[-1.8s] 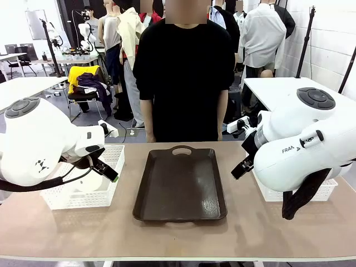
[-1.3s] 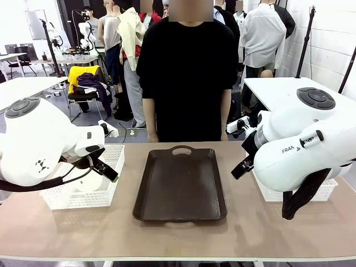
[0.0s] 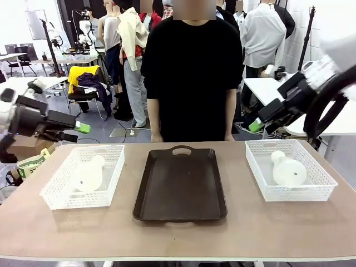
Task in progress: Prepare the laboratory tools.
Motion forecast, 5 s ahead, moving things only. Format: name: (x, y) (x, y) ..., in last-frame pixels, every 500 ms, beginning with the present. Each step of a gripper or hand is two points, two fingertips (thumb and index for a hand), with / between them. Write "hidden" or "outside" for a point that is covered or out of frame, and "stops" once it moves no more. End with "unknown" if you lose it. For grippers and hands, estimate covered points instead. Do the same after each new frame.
hand on the left: (162, 144)/(159, 152) (162, 145)/(158, 153) (161, 145)/(158, 153) (162, 146)/(159, 153) (165, 146)/(162, 154) (169, 146)/(166, 154) stops
hand on the right: (225, 144)/(228, 151) (224, 144)/(227, 152) (224, 145)/(227, 152) (225, 145)/(228, 152) (228, 145)/(231, 152) (236, 142)/(242, 150) (250, 129)/(260, 137) (263, 114)/(275, 123) (262, 116)/(271, 128) (260, 117)/(269, 129) (258, 117)/(267, 129)
robot's left gripper: (88, 130)/(78, 139) (67, 123)/(67, 142) (69, 125)/(69, 144) (49, 110)/(61, 136) (50, 123)/(59, 149) (49, 121)/(60, 147) stops
robot's right gripper: (267, 132)/(252, 129) (280, 142)/(272, 128) (280, 141)/(272, 128) (295, 130)/(290, 110) (304, 127)/(304, 104) (318, 132)/(320, 107) (316, 131)/(319, 106) (318, 131)/(321, 106) (318, 131)/(321, 106) (318, 131)/(321, 106) (318, 123)/(314, 101)

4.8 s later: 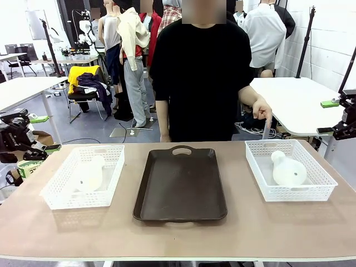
hand on the right: (260, 117)/(268, 130) (256, 116)/(264, 127) (255, 117)/(263, 127) (256, 117)/(263, 128) (256, 118)/(263, 129) (254, 120)/(260, 132) (236, 131)/(240, 133) (234, 140)/(237, 146) (233, 143)/(235, 150) stops
robot's right gripper: (318, 131)/(320, 106) (307, 107)/(291, 94) (298, 133)/(273, 130) (296, 143)/(271, 141) (298, 146)/(274, 145) (298, 153)/(275, 155) (294, 153)/(271, 154) (292, 158)/(269, 157) (291, 159)/(268, 158) (287, 159)/(275, 159) (288, 159)/(276, 159)

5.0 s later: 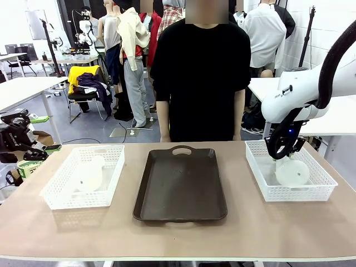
translucent white conical flask: (291, 169) (291, 169) (291, 169) (291, 169) (294, 163) (299, 150) (300, 150) (300, 150) (300, 150) (300, 150) (284, 141)
hand on the left: (171, 146)/(167, 154) (171, 146)/(168, 154) (171, 146)/(168, 154) (171, 146)/(167, 154) (171, 146)/(167, 153) (171, 145)/(167, 152) (175, 139)/(170, 147) (181, 127)/(176, 135) (182, 129)/(175, 139) (182, 131)/(174, 142) (181, 131)/(173, 142)
robot's right gripper: (288, 159)/(276, 159) (288, 159)/(276, 159) (288, 159)/(276, 159) (288, 159)/(276, 159) (289, 153)/(276, 153) (294, 136)/(280, 136) (294, 138)/(280, 138) (293, 137)/(280, 137) (293, 137)/(280, 137) (293, 137)/(280, 137) (290, 133)/(276, 133)

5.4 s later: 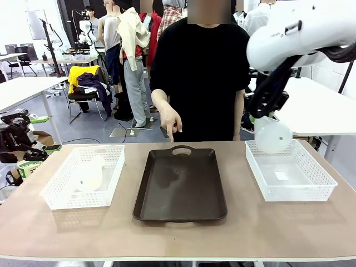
translucent white conical flask: (271, 133) (226, 151) (198, 163) (197, 165) stops
hand on the left: (181, 131)/(172, 142) (161, 126)/(147, 133) (150, 119)/(134, 118) (153, 108)/(138, 95) (157, 100)/(143, 76) (159, 104)/(144, 76) (157, 111)/(147, 85) (145, 122)/(141, 109) (133, 134)/(135, 132) (134, 130)/(138, 134) (144, 118)/(148, 121)
robot's right gripper: (264, 119)/(251, 120) (213, 128)/(200, 130) (192, 154)/(180, 156) stops

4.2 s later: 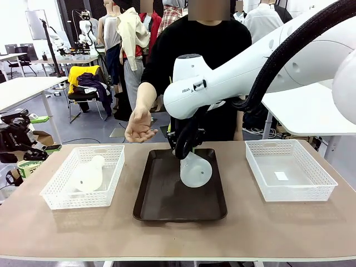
translucent white conical flask: (195, 167) (195, 167) (195, 167) (194, 163) (193, 156) (191, 149) (186, 147) (180, 146) (175, 146) (173, 146) (171, 144)
hand on the left: (128, 138)/(132, 142) (138, 125)/(142, 129) (148, 113)/(151, 116) (154, 115)/(156, 119) (157, 127)/(156, 132) (160, 139)/(157, 146) (158, 142)/(155, 149) (155, 142)/(152, 150) (155, 137)/(154, 144) outside outside
hand on the right: (234, 143)/(236, 150) (233, 143)/(236, 150) (233, 143)/(235, 150) (230, 143)/(233, 150) (227, 142)/(229, 150) (223, 142)/(225, 149) (222, 138)/(223, 144) (221, 132)/(222, 137) outside outside outside
robot's right gripper: (192, 153)/(180, 155) (192, 153)/(180, 155) (192, 153)/(180, 155) (192, 153)/(180, 155) (188, 147)/(176, 149) (183, 133)/(172, 134) (171, 132)/(163, 134) (163, 127)/(159, 131) (161, 128)/(158, 132) (162, 131)/(161, 134) (160, 120)/(160, 126)

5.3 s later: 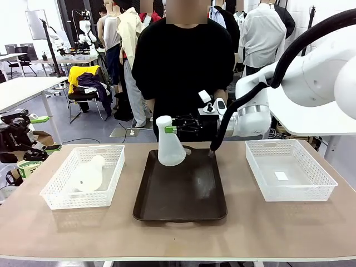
translucent white conical flask: (170, 143) (176, 147) (177, 150) (177, 151) (179, 150) (181, 151) stops
robot's right gripper: (165, 123)/(165, 129) (176, 125)/(175, 131) (176, 130)/(176, 135) (175, 131)/(175, 136) (178, 129)/(177, 138) (181, 129)/(180, 138) (183, 130)/(182, 138) (184, 129)/(182, 137) (184, 129)/(182, 137) (184, 129)/(182, 137) (199, 118)/(195, 126)

